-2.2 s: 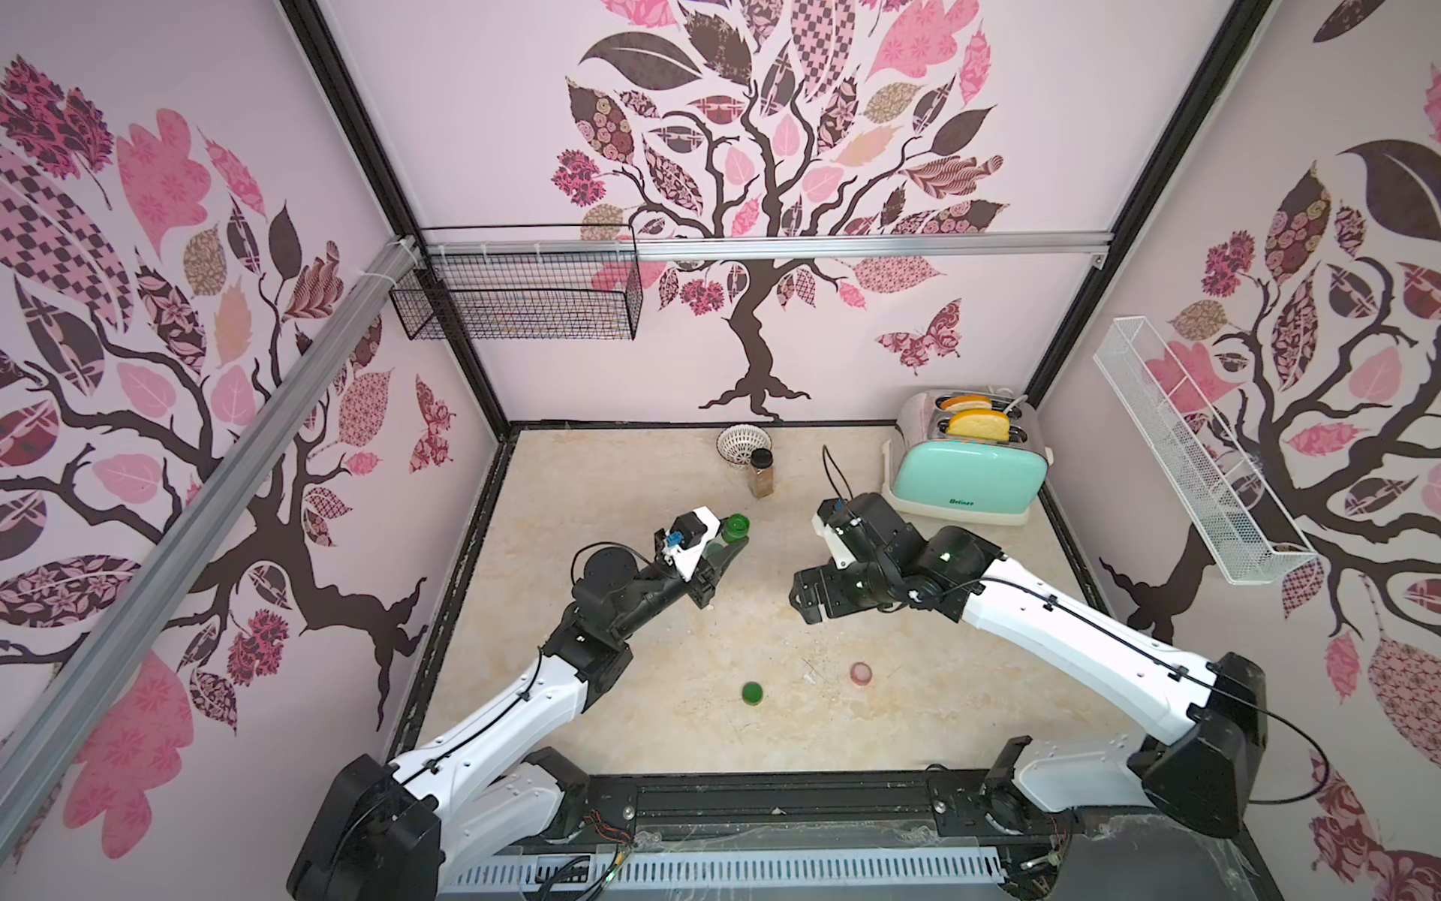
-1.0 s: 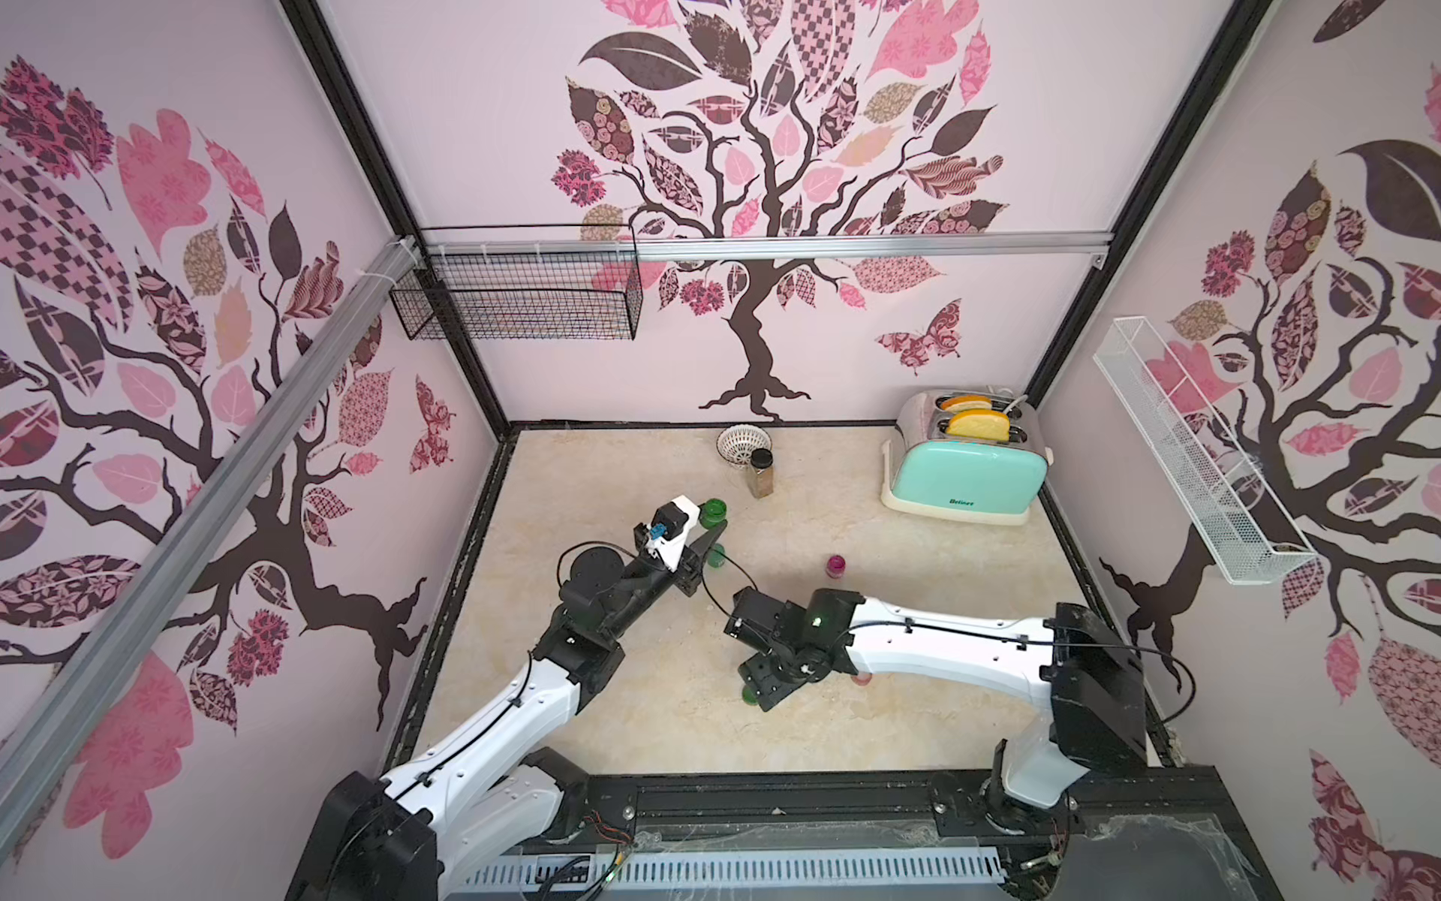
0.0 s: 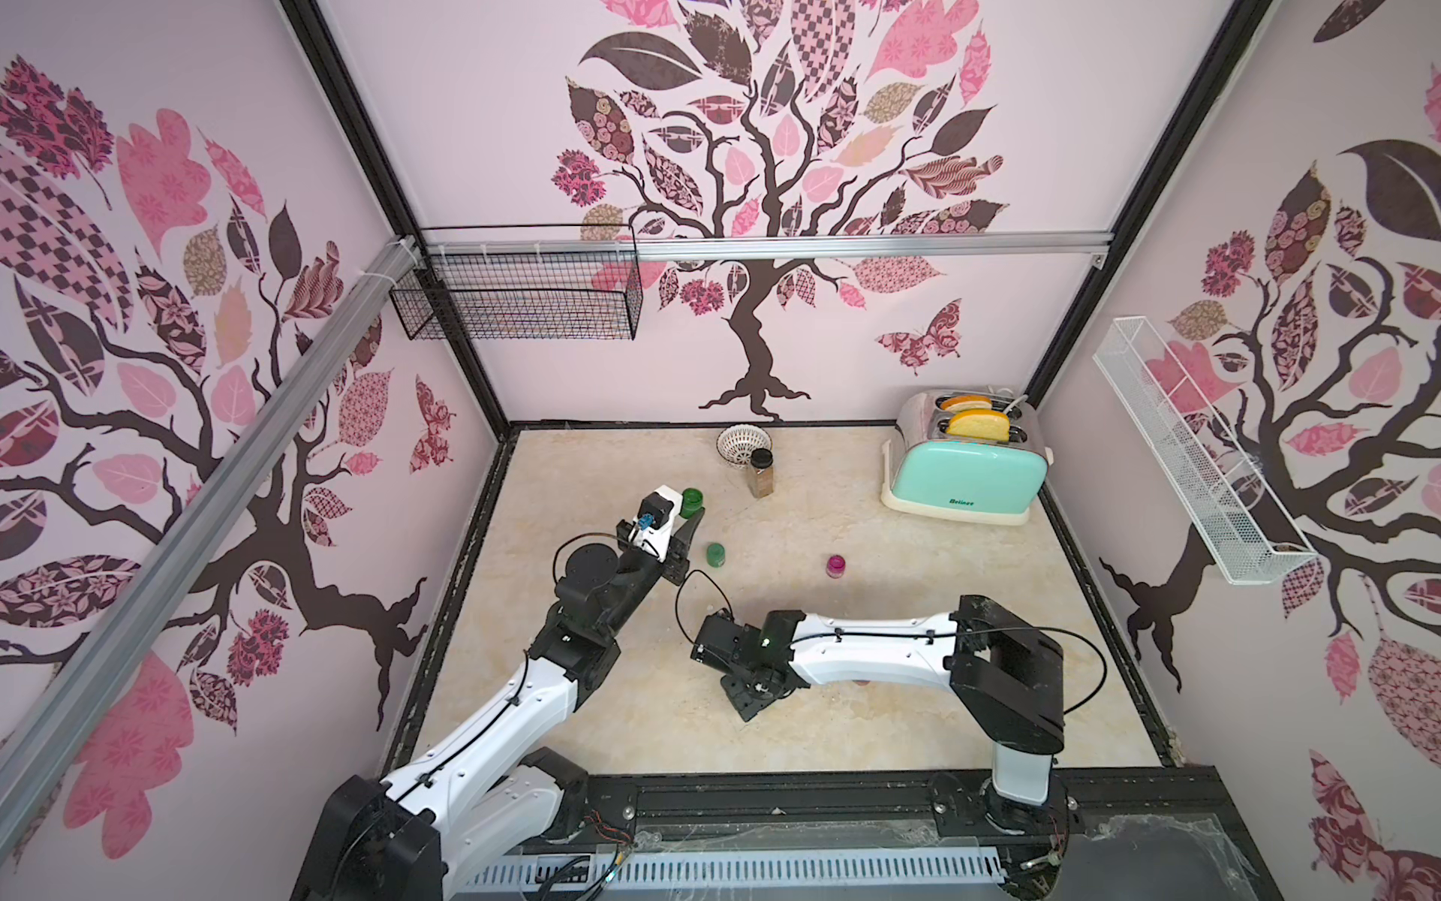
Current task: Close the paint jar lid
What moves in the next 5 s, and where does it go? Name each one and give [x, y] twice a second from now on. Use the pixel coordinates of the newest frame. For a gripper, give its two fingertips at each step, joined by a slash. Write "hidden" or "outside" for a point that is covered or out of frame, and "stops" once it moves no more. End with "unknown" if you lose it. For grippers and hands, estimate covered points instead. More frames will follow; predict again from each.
green paint jar: [691, 502] [691, 502] [691, 502] [692, 505] [710, 519] [728, 533] [764, 571] [764, 580] stops
robot's left gripper: [684, 498]/[702, 509] [685, 499]/[702, 510] [686, 499]/[703, 510] [685, 500]/[703, 511] [694, 504]/[710, 516] [724, 524]/[737, 540] [766, 563]/[773, 583] [767, 571]/[774, 591] stops
robot's right gripper: [740, 699]/[766, 680] [738, 698]/[760, 682] [740, 698]/[759, 684] [743, 698]/[759, 687] [754, 685]/[770, 675] [793, 594]/[809, 587] [780, 552]/[796, 542] [770, 572]/[785, 563] [762, 576]/[777, 567] stops

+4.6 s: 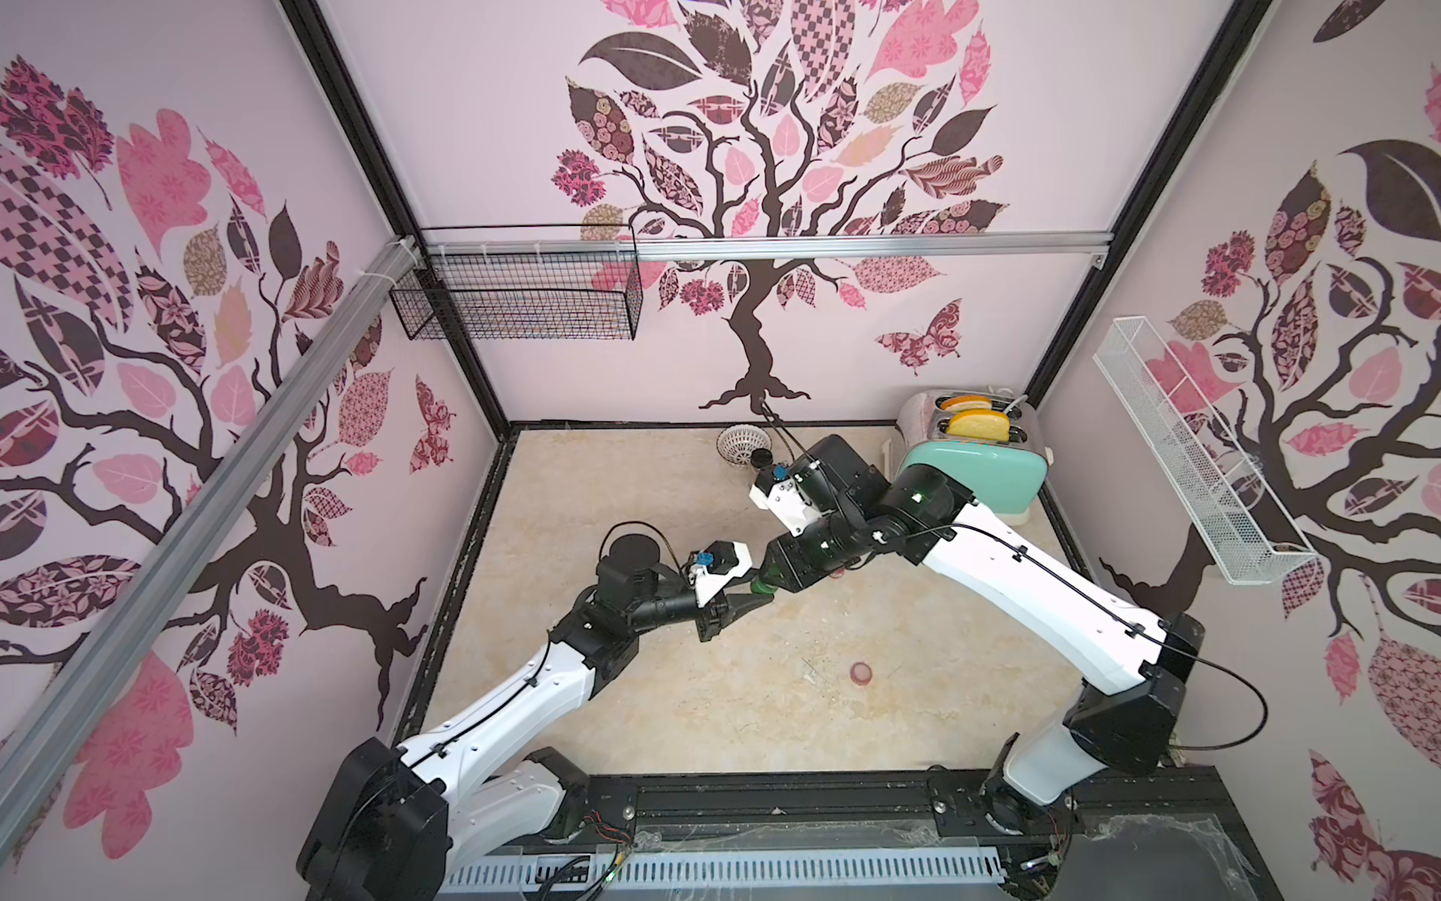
robot's right gripper: [761, 578]/[776, 569] [759, 580]/[776, 570] [755, 583]/[774, 573] [747, 586]/[784, 564] [774, 582]/[811, 538] [772, 599]/[790, 550] [769, 604]/[777, 552] [770, 603]/[774, 551] [770, 596]/[773, 553] [768, 590]/[770, 567] [766, 588]/[769, 570]

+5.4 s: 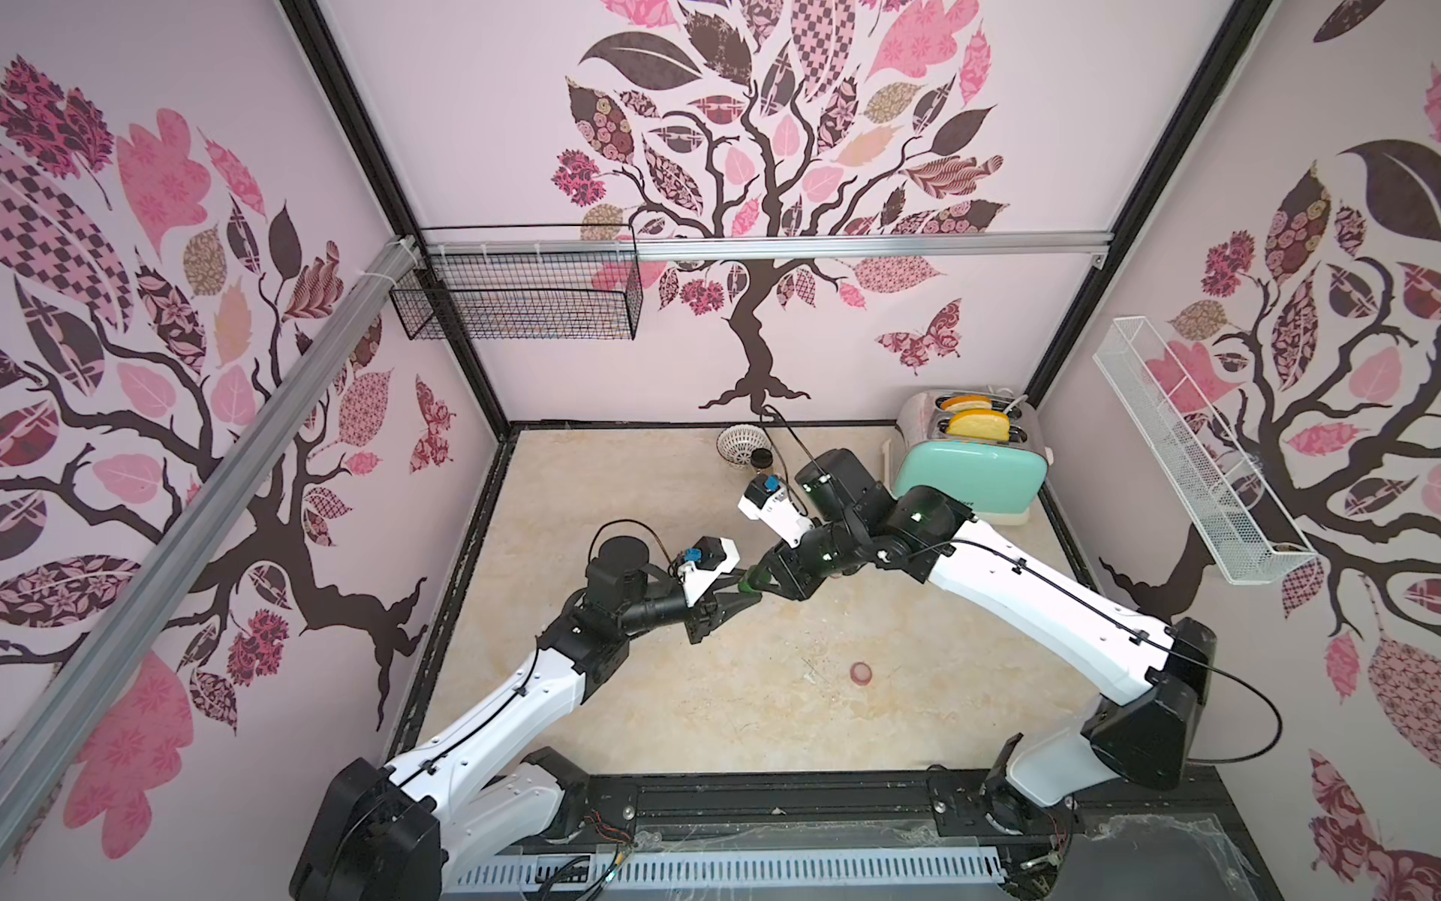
robot's right gripper: [751, 583]/[762, 572] [742, 585]/[758, 581] [731, 580]/[764, 574] [768, 543]/[813, 514] [776, 618]/[781, 549] [787, 634]/[776, 580] [777, 623]/[767, 581] [777, 618]/[769, 584] stops

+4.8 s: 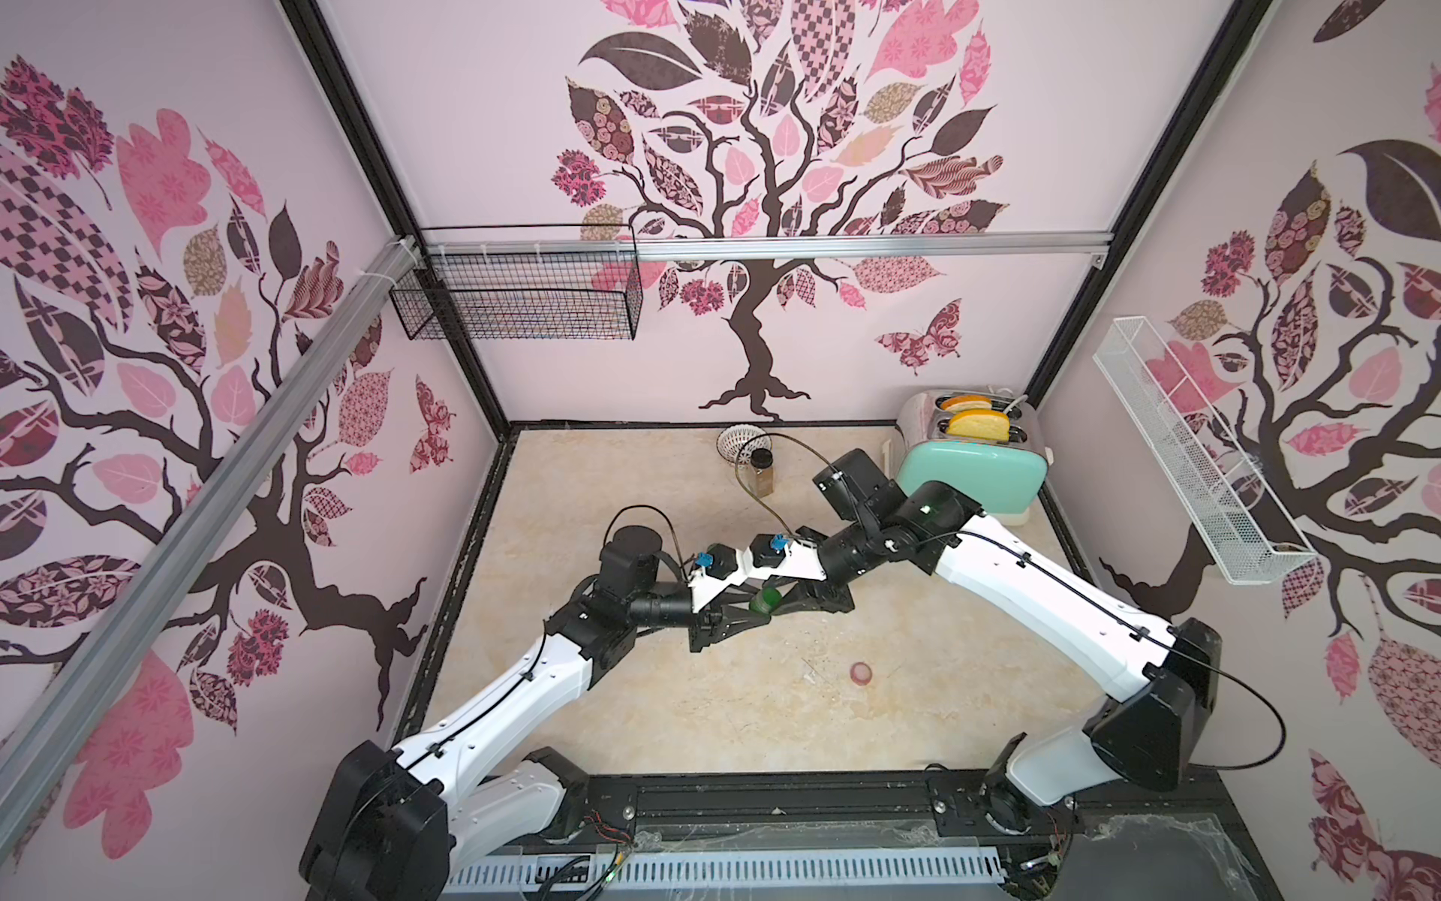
robot's right gripper: [772, 611]/[767, 590] [766, 604]/[765, 585] [757, 598]/[762, 581] [746, 593]/[759, 582] [742, 597]/[758, 596] [741, 596]/[762, 596] [761, 581]/[807, 549] [768, 619]/[782, 560] [773, 634]/[770, 583] [767, 622]/[763, 581] [765, 613]/[762, 584]

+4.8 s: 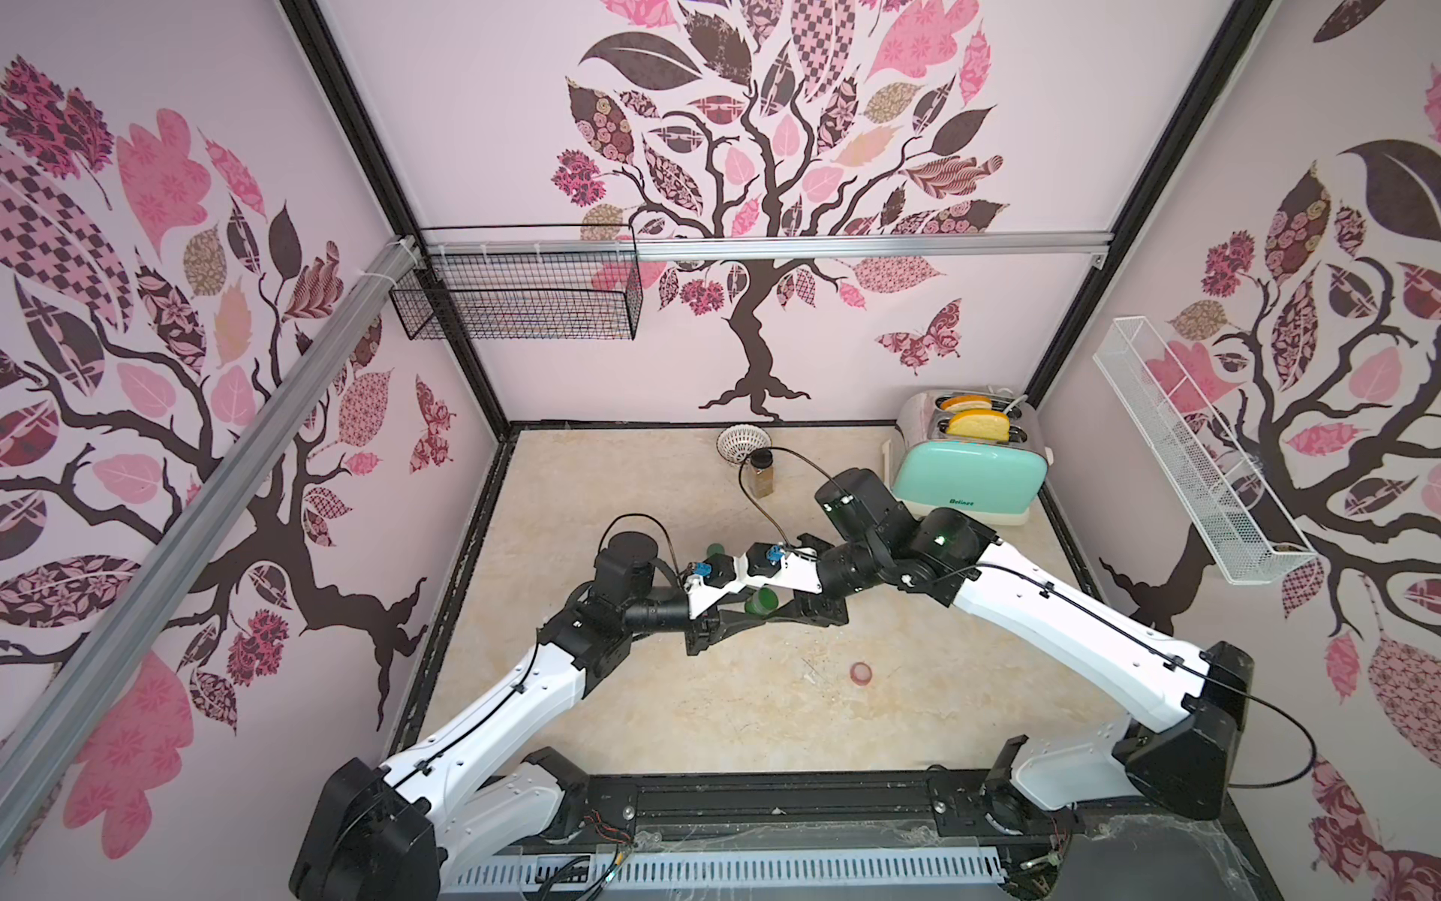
robot's right gripper: [767, 619]/[763, 583] [767, 613]/[764, 586] [766, 612]/[764, 592] [753, 606]/[758, 589] [738, 602]/[753, 596] [737, 603]/[754, 604] [762, 570]/[798, 555] [786, 637]/[785, 572] [779, 631]/[769, 583] [773, 627]/[764, 589] [770, 623]/[763, 593]

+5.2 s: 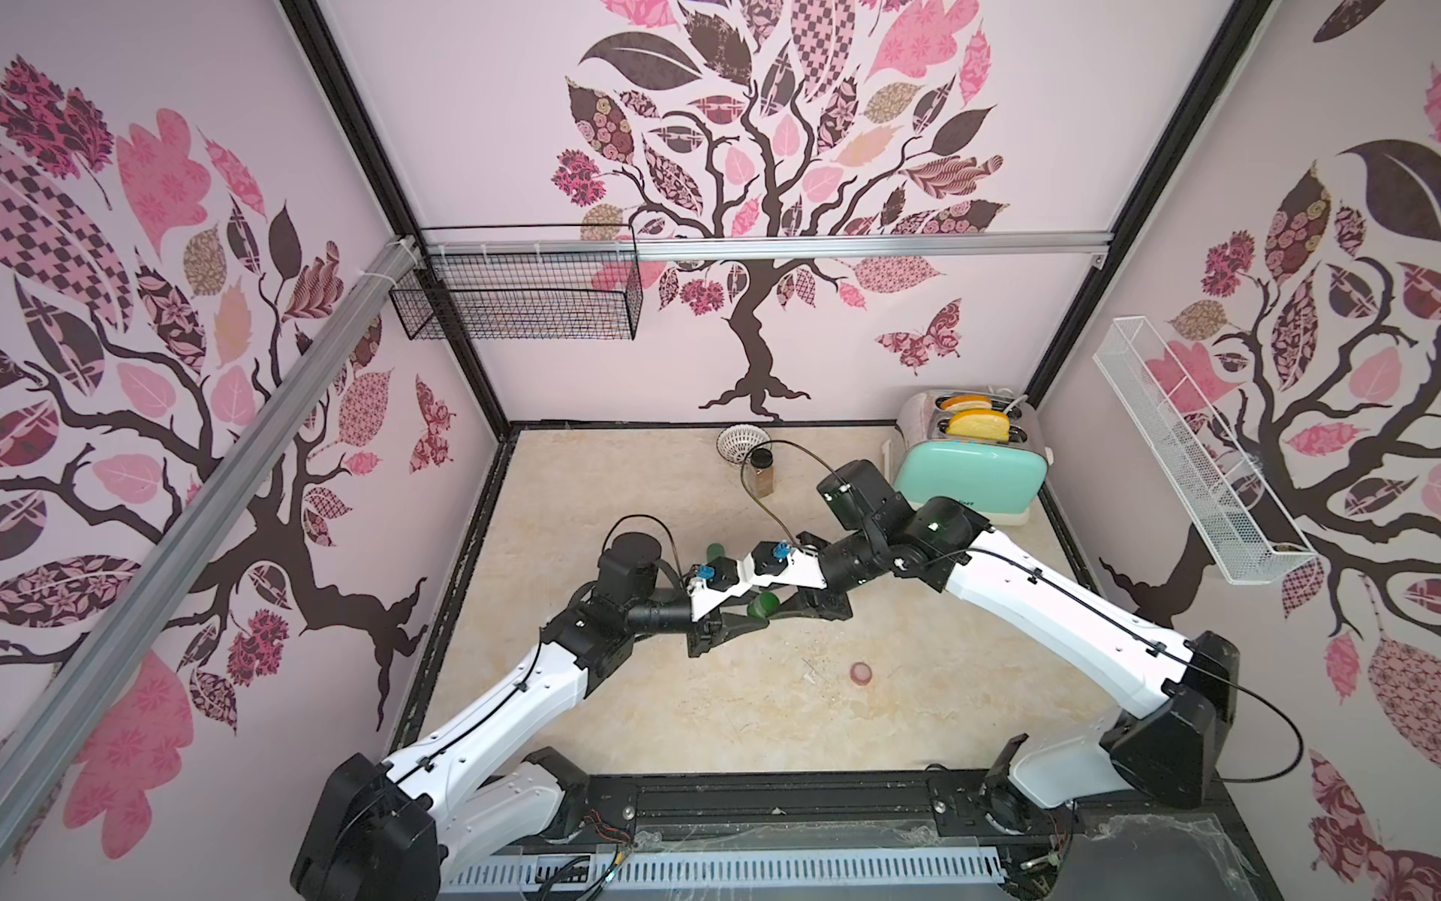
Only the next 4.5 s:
robot's right gripper: [768, 619]/[763, 592] [765, 618]/[761, 596] [750, 611]/[756, 594] [739, 602]/[754, 597] [736, 604]/[752, 604] [741, 593]/[789, 567] [770, 618]/[789, 555] [775, 638]/[771, 590] [768, 633]/[764, 603] [766, 631]/[763, 601]

